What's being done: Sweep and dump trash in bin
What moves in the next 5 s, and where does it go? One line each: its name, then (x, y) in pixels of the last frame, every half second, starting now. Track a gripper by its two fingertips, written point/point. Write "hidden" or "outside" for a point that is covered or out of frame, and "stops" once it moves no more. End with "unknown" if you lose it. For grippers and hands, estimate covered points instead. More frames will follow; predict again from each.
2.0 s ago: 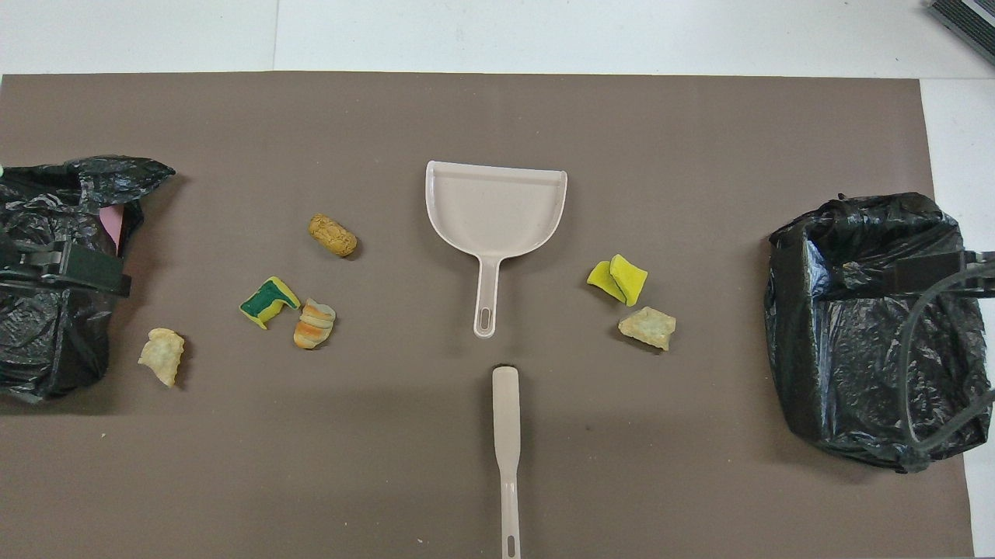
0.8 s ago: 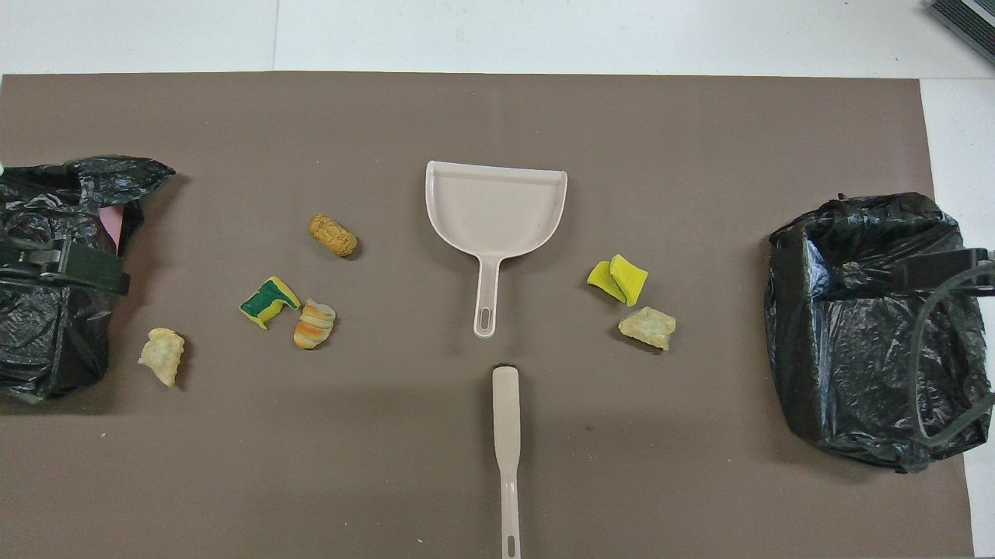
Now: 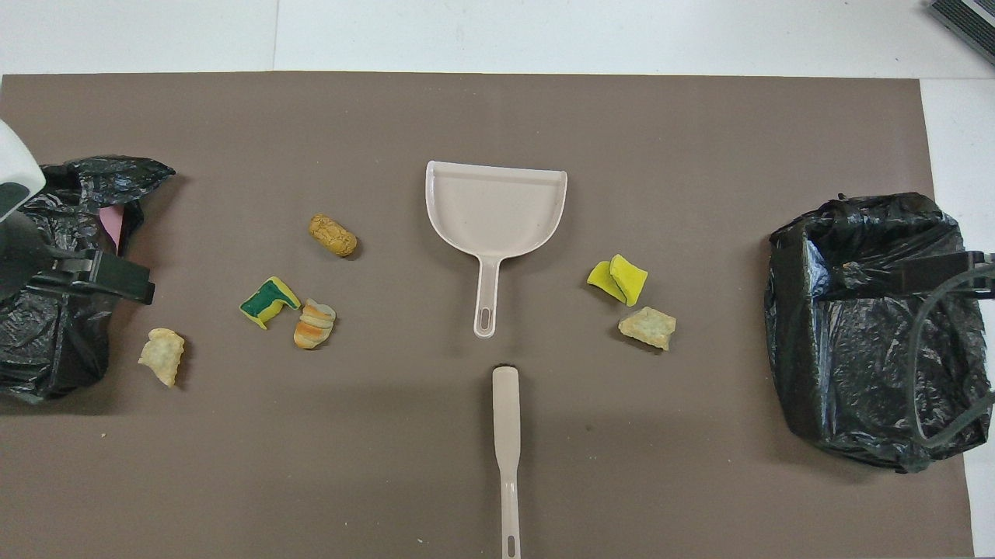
beige hand brush: (507, 458) (507, 458) (507, 458) (507, 458) (507, 458) (507, 458) (494, 457) (468, 454) (362, 403) (244, 369) (156, 392)
robot's left gripper: (145, 292)/(59, 288) (260, 324)/(187, 311) (361, 376)/(290, 362) (460, 439)/(394, 422) (524, 485)/(463, 471) (544, 501)/(487, 491) (520, 491)/(503, 488) (480, 486)/(462, 485) (372, 432)/(353, 434) (254, 392)/(235, 397) (172, 423)/(152, 430)
robot's right gripper: (992, 286)/(898, 282) (990, 290)/(897, 285) (990, 293)/(897, 287) (987, 297)/(895, 291) (988, 299)/(895, 293) (988, 303)/(896, 297) (993, 304)/(901, 297) (993, 304)/(903, 297) (874, 298)/(787, 292) (660, 279)/(588, 270) (534, 273)/(474, 264)

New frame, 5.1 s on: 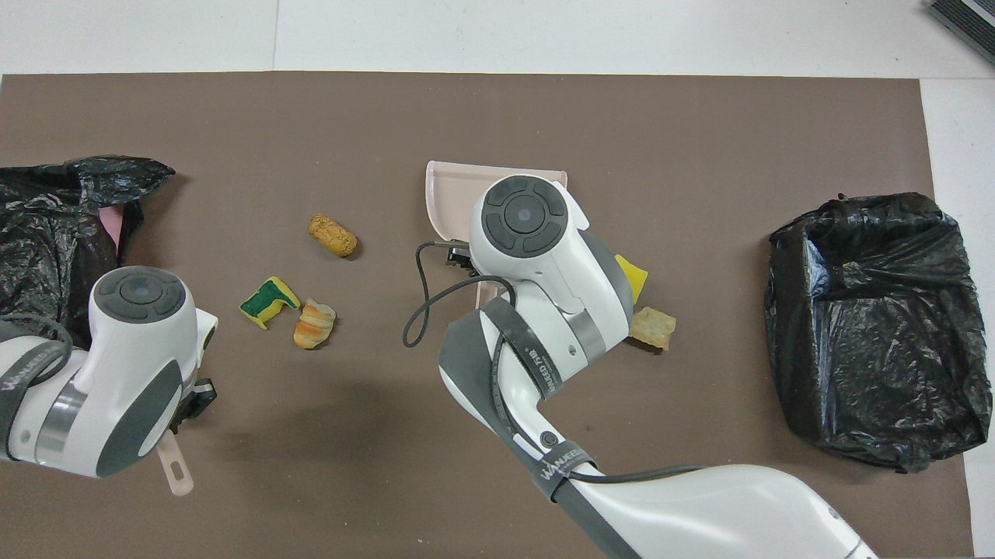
beige dustpan: (494, 224) (494, 224) (493, 222) (481, 212) (494, 250) (471, 303) (432, 331) (418, 331) stops
beige hand brush: (148, 394) (151, 406) (190, 378) (241, 360) (263, 342) (259, 324) (266, 323) (318, 340) (345, 341) (287, 286) (254, 251)
green and yellow sponge piece: (269, 301) (269, 301) (274, 299) (317, 286) (342, 291) (353, 295) (364, 294) (400, 296) (439, 302) stops
orange-striped bread piece: (314, 325) (314, 325) (315, 324) (319, 321) (322, 322) (325, 323) (331, 324) (363, 332) (412, 346) (410, 338) (409, 337)
pale ridged pastry piece: hidden (168, 351) (215, 321) (269, 304) (295, 291) (306, 285) (317, 286) (359, 295) (407, 306) (405, 290) (404, 287)
robot's left gripper: (168, 429)/(148, 436) (170, 433)/(151, 441) (209, 400)/(190, 405) (256, 383)/(239, 387) (288, 368)/(271, 371) (281, 345)/(265, 348) (262, 347)/(246, 349) (341, 372)/(325, 370) (357, 373)/(340, 369) (274, 313)/(258, 308) (248, 277)/(234, 270)
robot's right gripper: (528, 272)/(470, 263) (509, 297)/(452, 291) (495, 300)/(472, 297) (513, 283)/(495, 288) (592, 274)/(583, 293) (555, 311)/(553, 331) (521, 345)/(516, 364) (514, 349)/(508, 368) (514, 349)/(508, 368) (512, 354)/(504, 372) (511, 356)/(502, 373)

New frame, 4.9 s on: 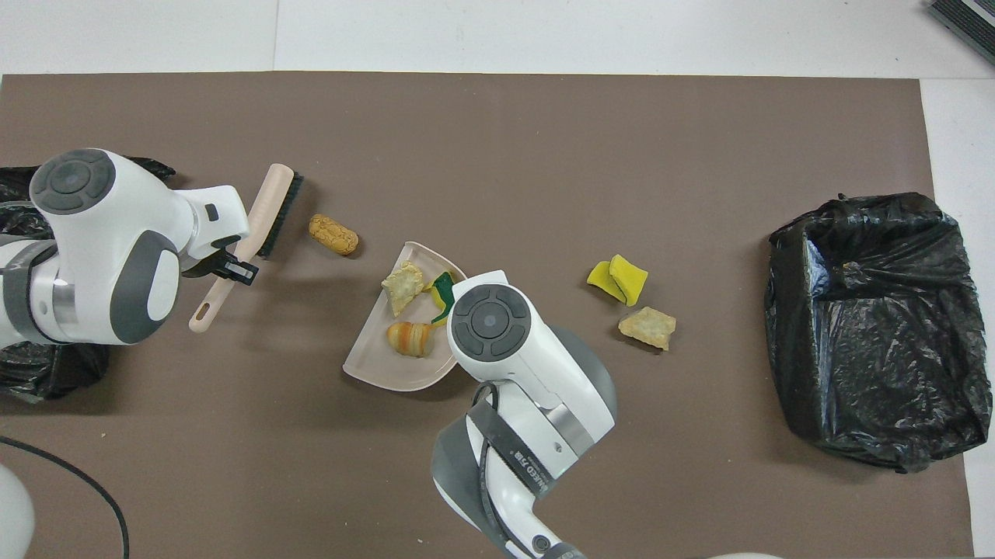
beige dustpan: (423, 325) (423, 325) (423, 325) (423, 325) (448, 297) (517, 247) (688, 244) (895, 277) (967, 331) (973, 369) (975, 367)
beige hand brush: (247, 244) (286, 284) (350, 344) (271, 322) (279, 328) (314, 356) (381, 398) (439, 438) (446, 444) stops
golden-brown nugget: (334, 234) (360, 259) (411, 320) (394, 315) (415, 285) (480, 230) (643, 229) (841, 272) (881, 333) (849, 364) (842, 368)
green and yellow sponge piece: (441, 295) (441, 295) hidden (452, 312) (476, 284) (545, 236) (713, 233) (914, 259) (978, 301) (973, 334) (972, 333)
orange-striped bread piece: (409, 337) (409, 337) (421, 360) (420, 360) (442, 332) (502, 286) (668, 286) (875, 323) (958, 372) (907, 407) (899, 407)
pale ridged pastry piece: (404, 287) (404, 287) (442, 319) (426, 314) (449, 285) (516, 235) (681, 231) (879, 263) (930, 316) (895, 352) (875, 368)
robot's left gripper: (244, 275)/(229, 269) (276, 310)/(264, 301) (322, 374)/(312, 362) (261, 353)/(249, 343) (271, 351)/(255, 347) (322, 380)/(305, 380) (418, 428)/(401, 430) (457, 467)/(440, 468) (463, 420)/(410, 430) (406, 311)/(343, 325) (301, 266)/(234, 275)
robot's right gripper: (511, 356)/(502, 373) (511, 356)/(502, 373) (512, 356)/(503, 374) (512, 357)/(504, 374) (522, 347)/(513, 364) (611, 297)/(599, 315) (800, 279)/(788, 300) outside outside outside outside

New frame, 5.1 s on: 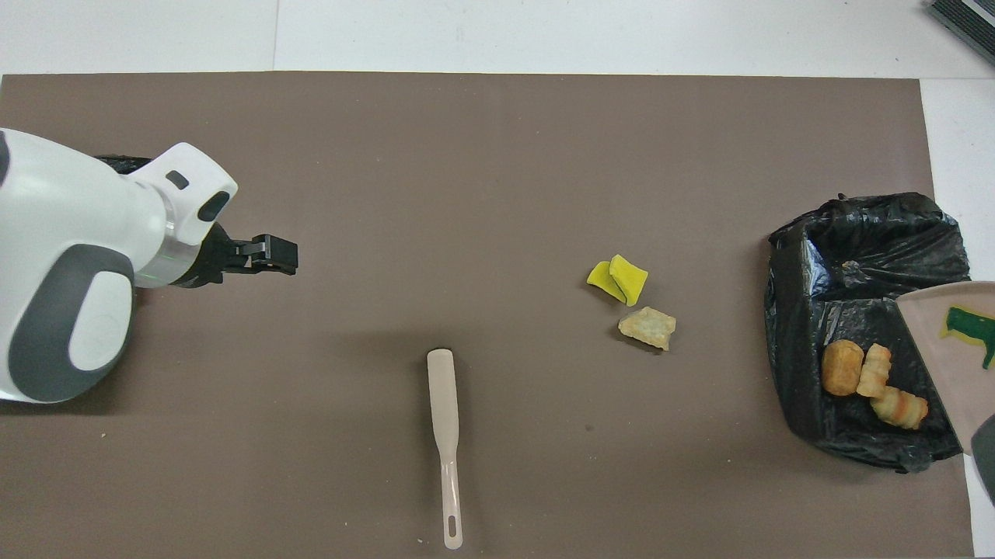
beige dustpan: (975, 366) (970, 380) (967, 382) (960, 392) (977, 395) (962, 373) (846, 327) (669, 271) (513, 223) (448, 192) (443, 201)
green and yellow sponge piece: (972, 332) (942, 358) (939, 354) (922, 373) (915, 376) hidden hidden hidden (913, 363) stops
robot's left gripper: (291, 265)/(224, 273) (177, 259)/(108, 267) (90, 262)/(18, 271) (106, 256)/(24, 261) (120, 258)/(35, 258) (109, 260)/(24, 262) stops
robot's right gripper: outside outside outside outside outside outside outside/(984, 427) (742, 371)/(716, 382) (535, 316)/(512, 320) (457, 270)/(437, 271) (457, 274)/(436, 275)

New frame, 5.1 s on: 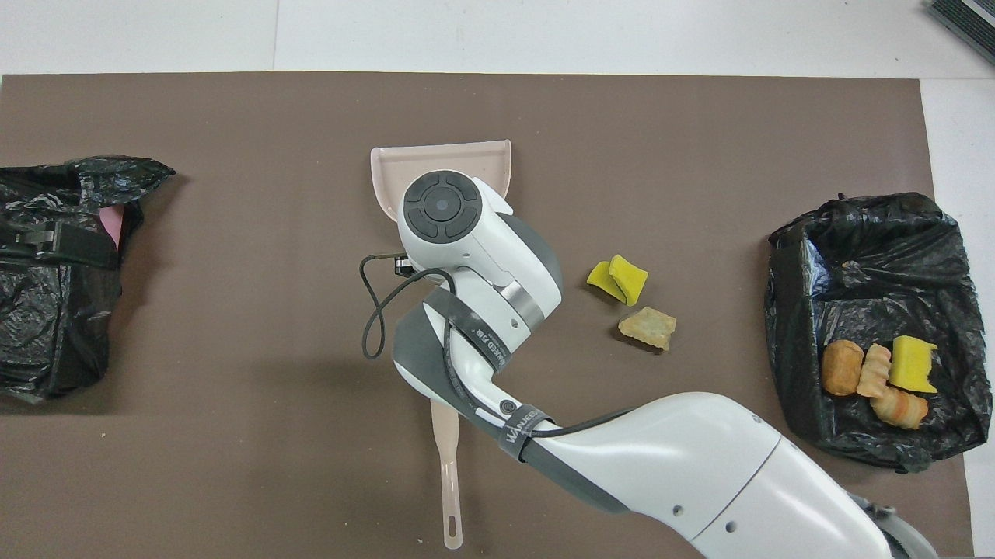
beige dustpan: (443, 202) (443, 202) (443, 202) (443, 202) (443, 202) (443, 202) (443, 202) (443, 202) (442, 199) (437, 205) (428, 239)
beige hand brush: (446, 444) (446, 444) (446, 444) (446, 444) (446, 444) (456, 441) (495, 422) (648, 375) (733, 342) (697, 346) (671, 336)
pale yellow bread chunk: (648, 328) (648, 328) (648, 328) (648, 328) (648, 328) (648, 328) (648, 328) (648, 328) (648, 328) (641, 330) (619, 336)
robot's left gripper: (107, 260)/(22, 262) (104, 261)/(19, 264) (87, 261)/outside (179, 257)/(99, 252) (313, 240)/(250, 228) (357, 242)/(296, 230) (415, 249)/(355, 242) (473, 270)/(416, 267) (459, 262)/(432, 260) (419, 252)/(400, 247) (370, 289)/(356, 275)
robot's right gripper: (459, 273)/(434, 274) (480, 273)/(418, 278) (474, 403)/(407, 415) (492, 476)/(433, 491) (484, 483)/(430, 499) (467, 486)/(451, 490) (507, 466)/(490, 470) (681, 416)/(662, 420) (766, 378)/(747, 381) (709, 389)/(692, 392) (674, 382)/(657, 383)

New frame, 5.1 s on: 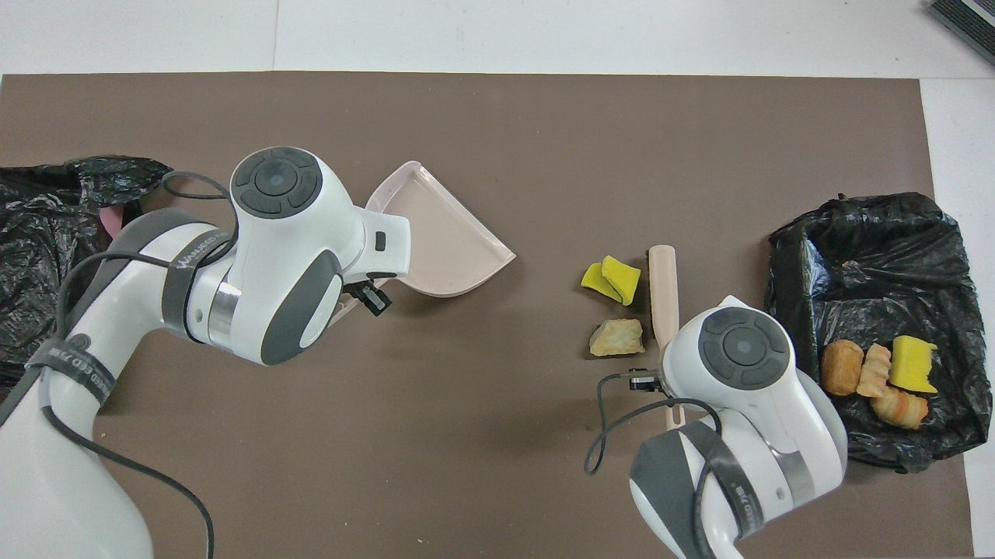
beige dustpan: (428, 242) (453, 293) (486, 338) (491, 342) (497, 342) (497, 342) (495, 341) (480, 331) (439, 291) (366, 240) (300, 224)
beige hand brush: (669, 335) (677, 348) (666, 366) (567, 382) (546, 391) (625, 319) (597, 314) (602, 334) (633, 364) (570, 438) (513, 450)
folded yellow sponge piece: (611, 279) (611, 279) (611, 279) (548, 269) (544, 276) (544, 276) (530, 289) (498, 301) (463, 260) (392, 208) (328, 189)
pale yellow bread chunk: (617, 337) (617, 337) (617, 337) (519, 361) (497, 365) (496, 365) (495, 364) (483, 354) (441, 315) (368, 267) (303, 252)
robot's left gripper: (369, 295)/(355, 281) (389, 343)/(381, 324) (410, 354)/(409, 333) (413, 362)/(411, 341) (417, 366)/(414, 346) (416, 365)/(413, 345) (416, 365)/(413, 345) (404, 357)/(401, 337) (363, 319)/(360, 299) (279, 255)/(277, 233) (145, 237)/(147, 213)
robot's right gripper: (678, 382)/(661, 382) (730, 394)/(712, 393) (683, 406)/(666, 409) (593, 425)/(577, 429) (565, 445)/(549, 450) (658, 360)/(643, 368) (630, 352)/(616, 360) (612, 373)/(597, 379) (691, 423)/(670, 425) (574, 502)/(555, 503) (523, 501)/(505, 501)

